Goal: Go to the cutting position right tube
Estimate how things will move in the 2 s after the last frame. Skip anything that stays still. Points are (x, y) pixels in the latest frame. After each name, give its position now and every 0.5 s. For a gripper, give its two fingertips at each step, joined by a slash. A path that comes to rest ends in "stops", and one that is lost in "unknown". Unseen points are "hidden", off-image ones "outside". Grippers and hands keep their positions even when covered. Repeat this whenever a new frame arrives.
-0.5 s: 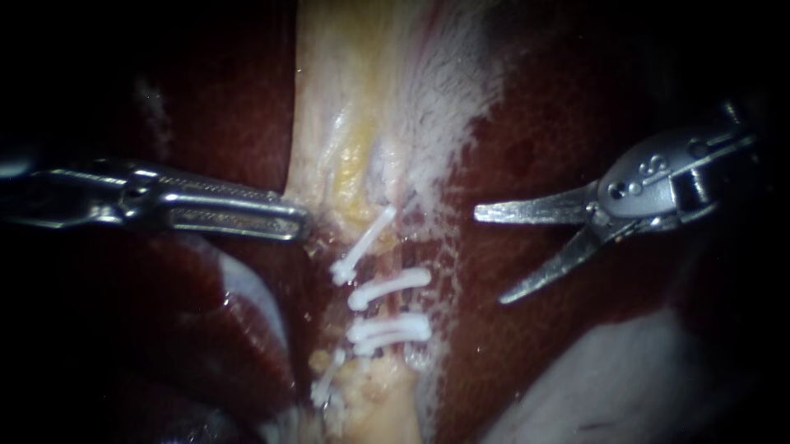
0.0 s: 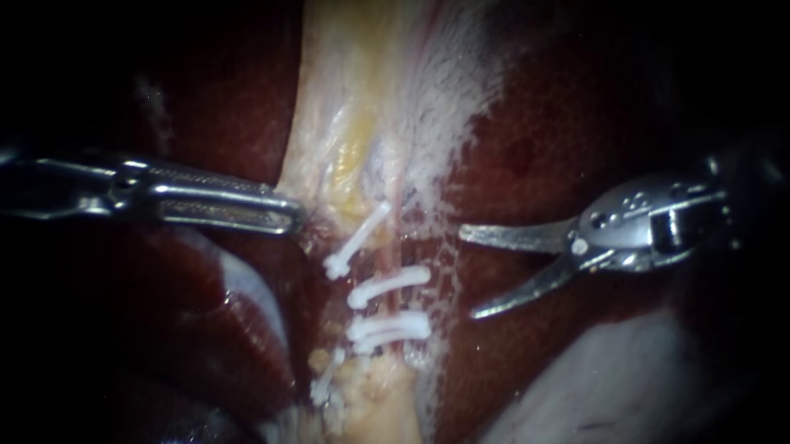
pale yellow gallbladder tissue: (364, 128) (350, 128) (342, 126) stops
white surgical clip: (357, 241) (316, 226) (292, 216) stops
left gripper: (304, 212)/(300, 226) (265, 165)/(262, 181) (241, 147)/(237, 164) stops
right gripper: (460, 232)/(472, 314) (436, 287)/(450, 360) (429, 294)/(441, 355) (406, 294)/(412, 335) (386, 300)/(387, 327)

